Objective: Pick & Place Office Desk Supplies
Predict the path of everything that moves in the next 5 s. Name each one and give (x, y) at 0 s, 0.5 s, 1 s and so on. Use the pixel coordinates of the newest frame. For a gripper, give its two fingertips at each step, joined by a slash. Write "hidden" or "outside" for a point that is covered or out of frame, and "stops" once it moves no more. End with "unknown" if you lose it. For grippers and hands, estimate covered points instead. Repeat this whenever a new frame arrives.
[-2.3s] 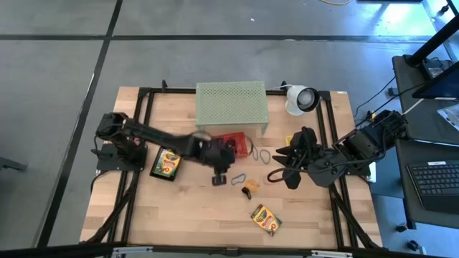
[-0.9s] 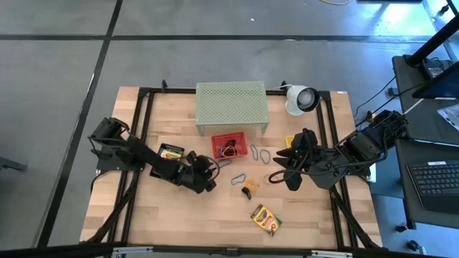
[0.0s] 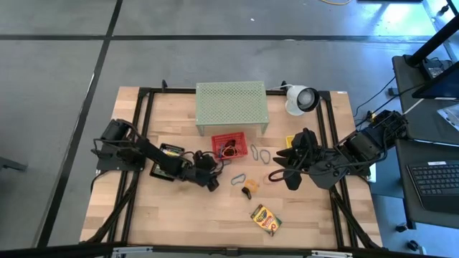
gray-blue hair tie: (223, 164) (223, 164) (221, 176) (235, 181) (239, 172) (240, 164) hidden hidden (221, 145) hidden hidden
gray-blue hair tie: (238, 179) (238, 179) (238, 179) (238, 179) (245, 177) (255, 175) stops
robot's left gripper: (217, 163)/(222, 170) (217, 168)/(218, 170) (220, 179)/(221, 179) (231, 184)/(231, 184) (243, 170)/(243, 170) (239, 157)/(239, 157) (238, 143)/(238, 143) (228, 141)/(228, 141) (223, 140)/(223, 141) (222, 141)/(225, 146) (241, 159)/(242, 165)

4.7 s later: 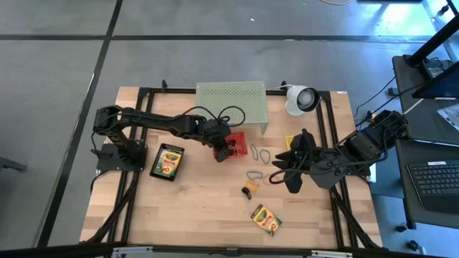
robot's left gripper: (225, 141)/(228, 147) (247, 168)/(247, 173) (226, 166)/(227, 171) (213, 158)/(214, 162) stops
robot's right gripper: (273, 163)/(276, 157) (269, 177)/(271, 171) (260, 188)/(261, 182) (256, 192)/(256, 182) (256, 195)/(256, 185) (254, 195)/(254, 186) (252, 197)/(250, 188) (250, 196)/(248, 187) (249, 193)/(249, 190) (251, 188)/(251, 188) (258, 175)/(258, 175)

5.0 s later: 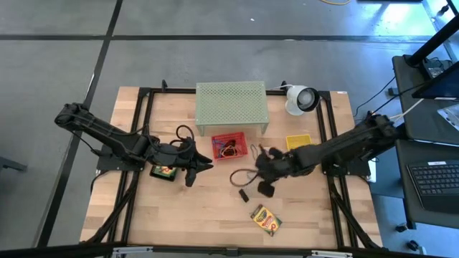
small black rectangular piece: (244, 195) (244, 195) (244, 195) (244, 195) (244, 195) (244, 195) (244, 195) (244, 195) (244, 195) (244, 194) (246, 184)
robot's left gripper: (213, 161)/(213, 165) (213, 161)/(213, 165) (213, 161)/(213, 165) (213, 162)/(213, 166) (213, 164)/(214, 169) (232, 186)/(231, 190) (242, 191)/(239, 198) (245, 185)/(239, 194) (247, 186)/(241, 195) (243, 192)/(243, 193) (245, 186)/(245, 186)
robot's right gripper: (258, 175)/(258, 175) (285, 158)/(285, 158) (296, 148)/(296, 148) (297, 151)/(299, 150) (291, 151)/(301, 147) (285, 147)/(292, 143) (286, 151)/(291, 148) stops

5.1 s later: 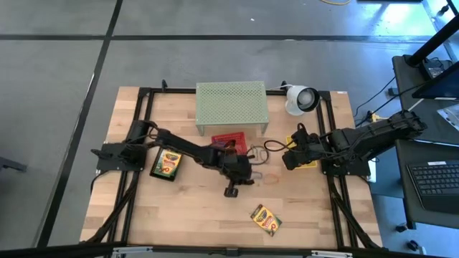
small black rectangular piece: (247, 182) (238, 153) hidden hidden hidden hidden (233, 152) hidden hidden (233, 152) (233, 152)
robot's left gripper: (246, 182)/(246, 182) (239, 156)/(239, 156) (224, 148)/(224, 148) (225, 148)/(225, 149) (226, 149)/(226, 149) (226, 150)/(229, 155) (226, 145)/(229, 150) (243, 170)/(245, 175) (252, 187)/(253, 190) (243, 176)/(243, 178) (219, 155)/(220, 157)
robot's right gripper: (285, 154)/(290, 150) (285, 154)/(289, 150) (284, 154)/(288, 150) (281, 157)/(285, 153) (281, 157)/(285, 153) (281, 157)/(285, 153) (281, 157)/(285, 153) (281, 157)/(285, 153) (280, 158)/(283, 155) (278, 181)/(279, 176) (265, 210)/(263, 204)

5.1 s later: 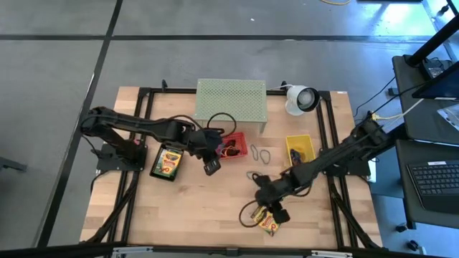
yellow crayon box: (266, 220) (266, 220) (266, 220) (262, 220) (258, 215) (255, 204) (257, 184) (259, 169) (258, 162) (257, 158) (249, 155)
robot's left gripper: (218, 155)/(219, 157) (216, 155)/(216, 157) (215, 155)/(216, 157) (214, 155)/(215, 157) (214, 156)/(215, 158) (217, 156)/(218, 158) (226, 155)/(227, 157) (241, 156)/(240, 165) (260, 158)/(259, 168) (258, 167)/(258, 168) (249, 160)/(249, 161)
robot's right gripper: (263, 211)/(260, 205) (259, 213)/(256, 207) (259, 211)/(256, 205) (256, 205)/(255, 203) (254, 200)/(254, 200) (257, 192)/(257, 192) (260, 181)/(260, 181) (268, 166)/(268, 166) (268, 160)/(268, 160) (268, 159)/(268, 159) (266, 153)/(268, 146)

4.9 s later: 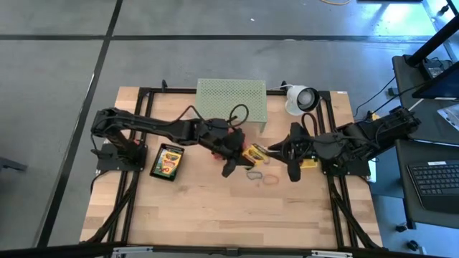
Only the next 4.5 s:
yellow crayon box: (255, 155) (224, 156) (192, 157) (166, 158) (166, 160) stops
robot's left gripper: (254, 162)/(253, 163) (205, 149)/(205, 149) (178, 161)/(179, 161) (172, 164)/(173, 165) (169, 166)/(170, 167) (167, 166)/(170, 167) (165, 163)/(172, 165) (162, 161)/(170, 163) (167, 153)/(175, 154) (195, 137)/(197, 139)
robot's right gripper: (267, 154)/(268, 149) (265, 147)/(268, 137) (265, 147)/(268, 138) (265, 146)/(267, 138) (265, 146)/(267, 139) (265, 148)/(267, 140) (265, 148)/(267, 140) (265, 148)/(267, 140) (265, 147)/(267, 139) (264, 143)/(267, 135)

